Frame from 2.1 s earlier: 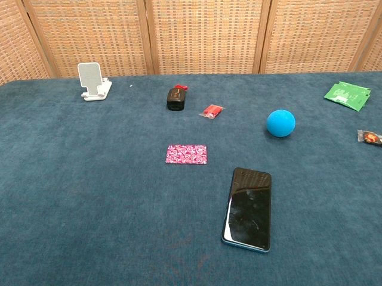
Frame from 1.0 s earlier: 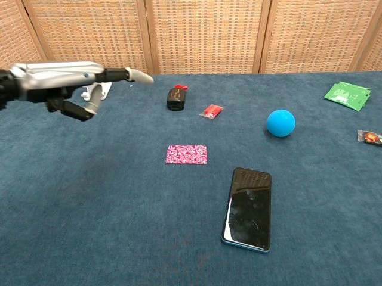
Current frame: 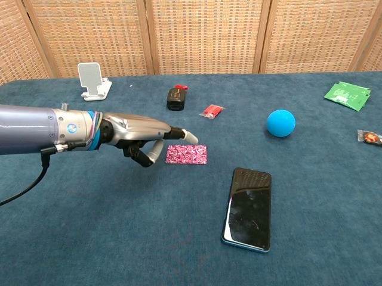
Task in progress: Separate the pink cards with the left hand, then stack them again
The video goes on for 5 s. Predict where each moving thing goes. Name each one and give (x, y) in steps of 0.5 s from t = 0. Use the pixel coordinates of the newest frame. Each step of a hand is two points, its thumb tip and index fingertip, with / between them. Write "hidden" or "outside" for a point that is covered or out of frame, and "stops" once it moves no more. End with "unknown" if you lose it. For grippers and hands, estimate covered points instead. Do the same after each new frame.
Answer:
pink patterned card: (186, 154) (180, 152) (158, 144) (133, 136) (127, 134) stops
pink patterned card: (186, 154) (184, 153) (181, 153) (181, 153) (180, 152) (177, 152) (152, 155) (128, 158) (123, 157) stops
five-fingered robot hand: (161, 141)/(198, 142) (157, 149)/(191, 151) (135, 144)/(167, 147) (122, 128)/(156, 129) (135, 131)/(171, 132) (148, 152)/(183, 155) (119, 159)/(157, 161) (99, 150)/(138, 131) (125, 140)/(156, 95) (173, 155)/(192, 127) (178, 158)/(192, 132)

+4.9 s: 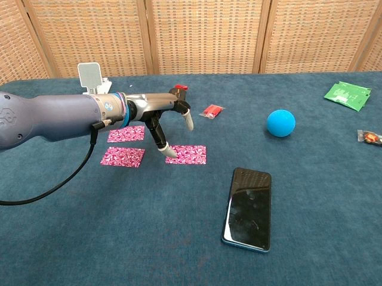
pink patterned card: (186, 155) (186, 155) (186, 155) (185, 154) (170, 147) (137, 129) (121, 125) (123, 130) (126, 133) stops
five-fingered robot hand: (177, 157)/(192, 130) (180, 161)/(193, 139) (181, 166)/(193, 143) (181, 166)/(191, 144) (167, 157)/(175, 138) (134, 138)/(142, 120) (118, 134)/(126, 117) (119, 140)/(128, 122) (121, 139)/(133, 115) (125, 126)/(140, 98) (111, 156)/(133, 128)

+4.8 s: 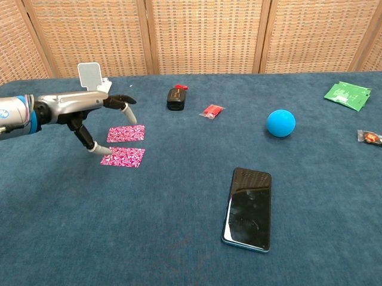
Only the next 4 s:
pink patterned card: (123, 157) (123, 157) (123, 157) (123, 158) (122, 157) (121, 151) (117, 130) (120, 129) (125, 132)
five-fingered robot hand: (112, 153)/(135, 124) (110, 162)/(130, 135) (113, 167)/(132, 142) (115, 170)/(132, 147) (114, 169)/(131, 148) (114, 161)/(130, 141) (112, 141)/(123, 122) (116, 139)/(124, 121) (117, 138)/(128, 111)

